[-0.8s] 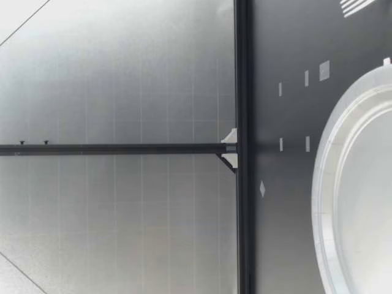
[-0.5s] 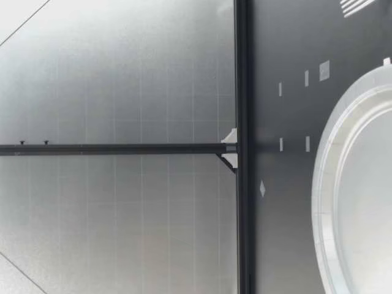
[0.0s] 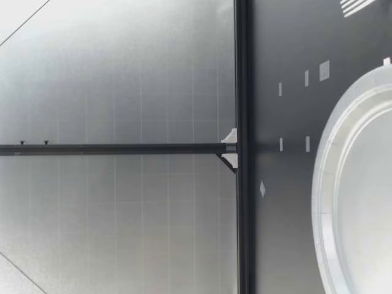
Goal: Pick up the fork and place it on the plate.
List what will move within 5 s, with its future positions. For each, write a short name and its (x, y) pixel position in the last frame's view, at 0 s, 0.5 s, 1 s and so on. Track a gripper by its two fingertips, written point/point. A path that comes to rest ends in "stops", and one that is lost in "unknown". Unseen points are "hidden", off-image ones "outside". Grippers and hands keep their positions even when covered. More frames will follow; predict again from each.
white plastic fork: (356, 5) (356, 5) (356, 5) (356, 5) (342, 22) (323, 43) (129, 156) (23, 238) (35, 261) (26, 266) (35, 264)
left gripper: outside outside outside outside outside outside outside outside (22, 261)/(49, 246) (29, 259)/(41, 251) (82, 281)/(91, 276)

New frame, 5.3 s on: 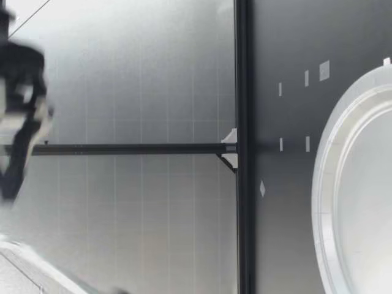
right gripper: (0, 201)/(7, 201) (40, 120)/(69, 123) (61, 92)/(100, 95) (70, 101)/(109, 102) (80, 109)/(118, 109) (81, 111)/(119, 110) (80, 111)/(118, 111) (70, 109)/(104, 109) (47, 104)/(70, 104) (24, 99)/(36, 99) (26, 97)/(31, 96)
left gripper: (113, 293)/(121, 291) outside outside outside outside outside outside outside outside outside (72, 244)/(75, 241)

